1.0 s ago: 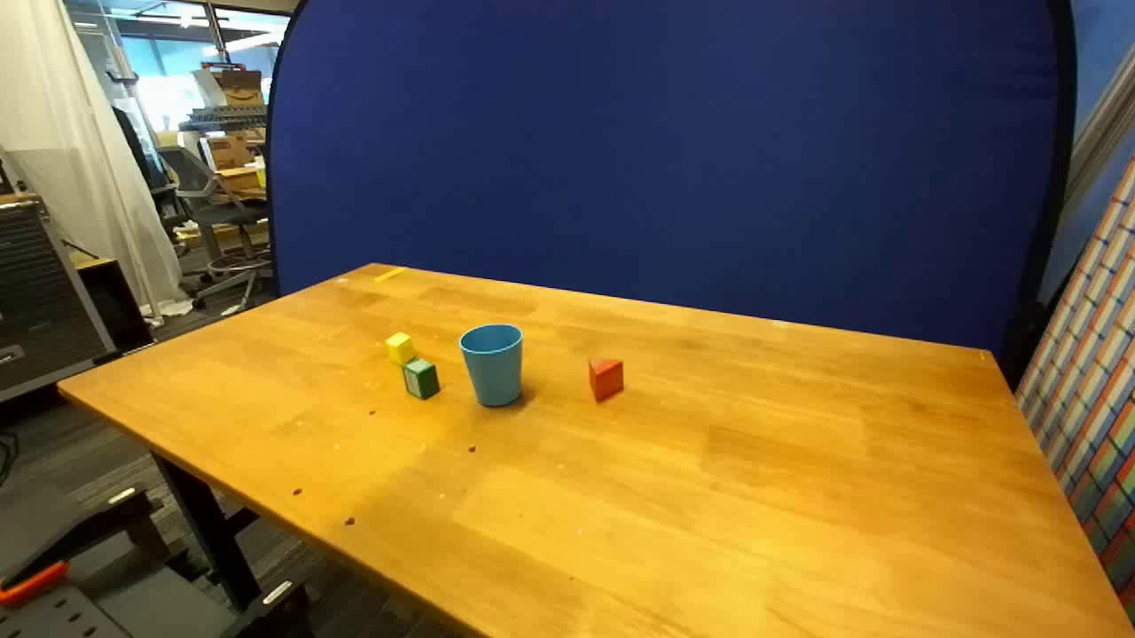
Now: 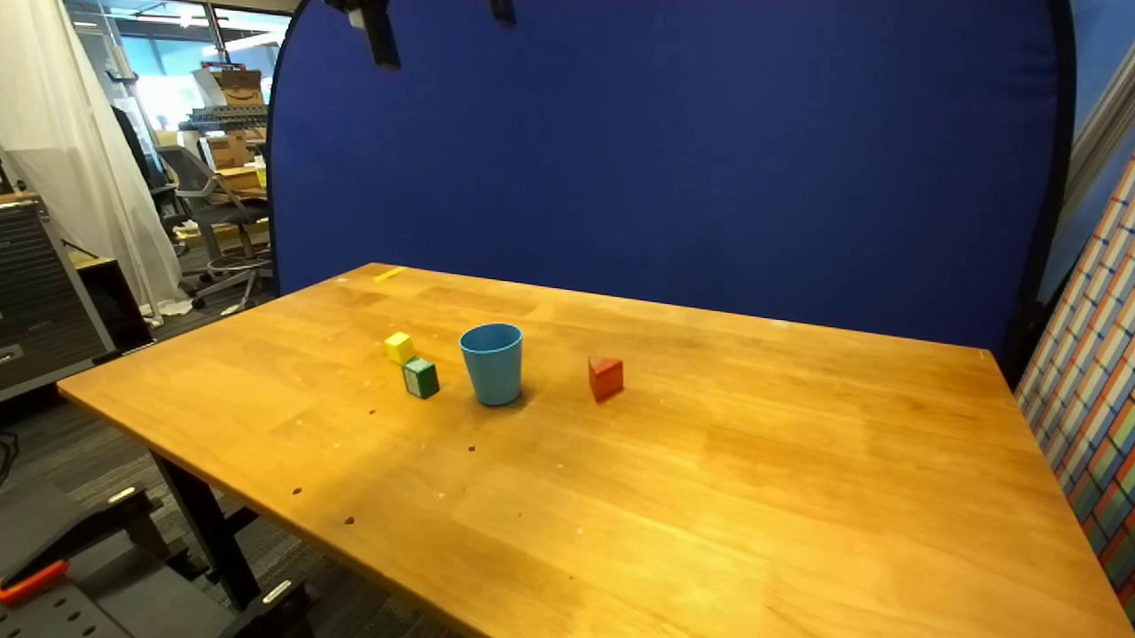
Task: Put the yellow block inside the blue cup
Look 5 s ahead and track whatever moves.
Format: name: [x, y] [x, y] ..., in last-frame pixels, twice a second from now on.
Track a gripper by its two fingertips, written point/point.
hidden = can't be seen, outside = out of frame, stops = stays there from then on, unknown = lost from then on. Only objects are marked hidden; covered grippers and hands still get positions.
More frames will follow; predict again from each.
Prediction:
yellow block: [401, 349] [401, 349] [401, 349] [401, 349] [401, 349] [401, 349] [401, 349] [401, 349] [402, 352] [425, 327] [452, 307]
gripper: [507, 21]/[397, 65] [499, 166]/[423, 181] [454, 252]/[393, 256] [459, 296]/[403, 303] [454, 310]/[397, 318] [475, 297]/[414, 304] [442, 331]/[384, 337] [424, 351]/[381, 357] [415, 357]/[392, 360] [442, 339]/[417, 342] [471, 302]/[444, 307]

